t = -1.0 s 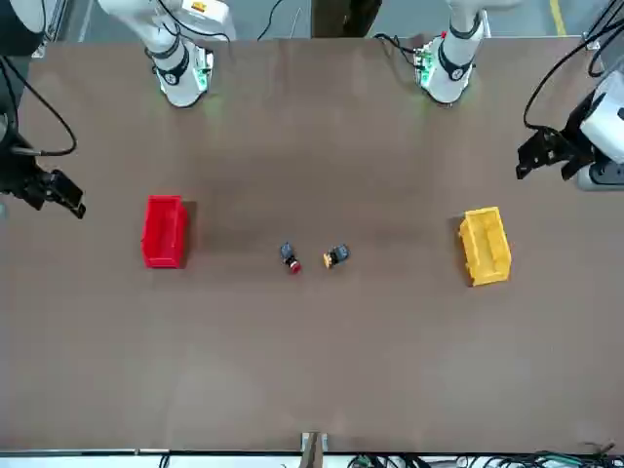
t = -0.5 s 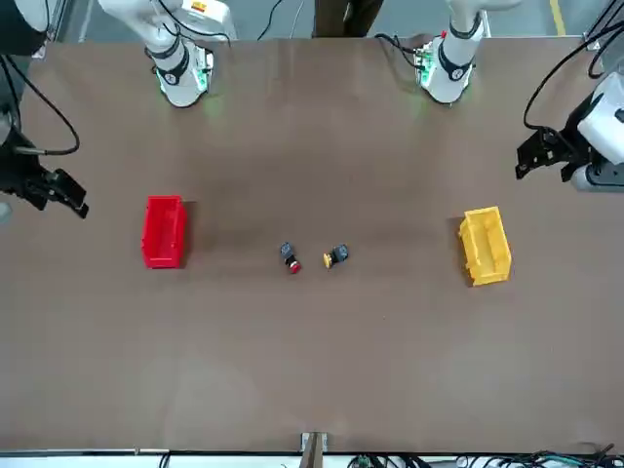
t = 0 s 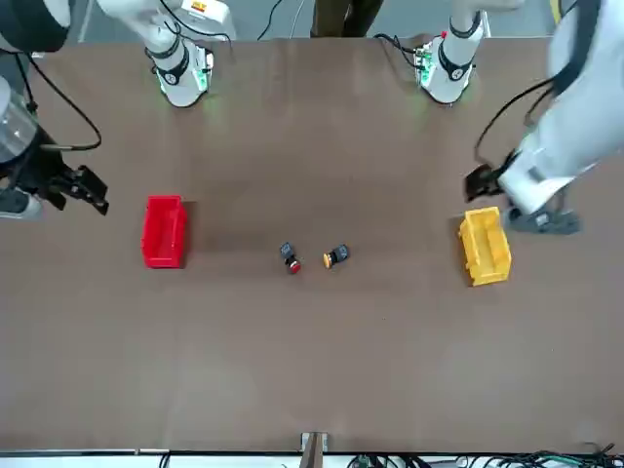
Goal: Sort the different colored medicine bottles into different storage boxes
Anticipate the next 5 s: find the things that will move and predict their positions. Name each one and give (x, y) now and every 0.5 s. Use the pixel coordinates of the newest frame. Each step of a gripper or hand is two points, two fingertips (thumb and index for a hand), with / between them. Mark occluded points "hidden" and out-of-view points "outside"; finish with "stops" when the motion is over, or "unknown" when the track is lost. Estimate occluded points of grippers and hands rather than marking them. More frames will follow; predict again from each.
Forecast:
small dark bottle with yellow cap: (336, 256) (336, 256) (336, 256) (336, 256) hidden hidden hidden hidden hidden hidden (466, 251)
left gripper: (104, 214)/(108, 204) (178, 224)/(184, 211) (265, 244)/(274, 232) (281, 260)/(294, 252) stops
right gripper: (468, 202)/(465, 190) (384, 239)/(378, 228) (343, 262)/(337, 250) (341, 263)/(335, 251) (340, 262)/(334, 250) (340, 262)/(335, 251) (339, 261)/(335, 251) (339, 261)/(335, 252) (354, 270)/(350, 260) (404, 273)/(398, 264) (471, 252)/(462, 245)

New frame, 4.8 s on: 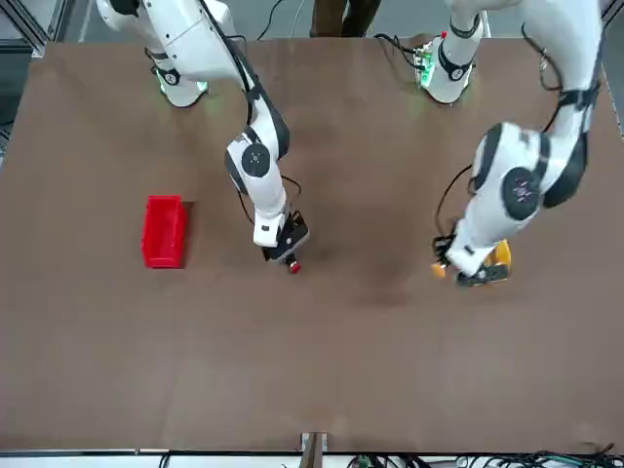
small dark bottle with red cap: (291, 258) (291, 258) (291, 258) (278, 270) (246, 283) (184, 270) (161, 244) (155, 235) (162, 238) stops
small dark bottle with yellow cap: (443, 264) (501, 231) (495, 236) (486, 237) (478, 235) stops
left gripper: (285, 260)/(296, 255) (285, 261)/(296, 256) (285, 261)/(296, 257) (273, 272)/(283, 268) (241, 284)/(252, 281) (179, 270)/(189, 267) (157, 246)/(165, 241) (151, 232)/(157, 225) (155, 226)/(160, 215) (148, 223)/(151, 211) (122, 226)/(126, 215)
right gripper: (448, 265)/(439, 258) (506, 231)/(496, 225) (500, 237)/(490, 231) (496, 240)/(488, 233) (502, 237)/(498, 229) (535, 218)/(531, 208) (541, 200)/(537, 190) (541, 189)/(537, 179) (537, 183)/(534, 172) (535, 179)/(532, 168) (535, 178)/(532, 168)
hand on the right: outside outside outside outside outside outside outside outside outside (332, 8)/(337, 12) (347, 15)/(351, 20)

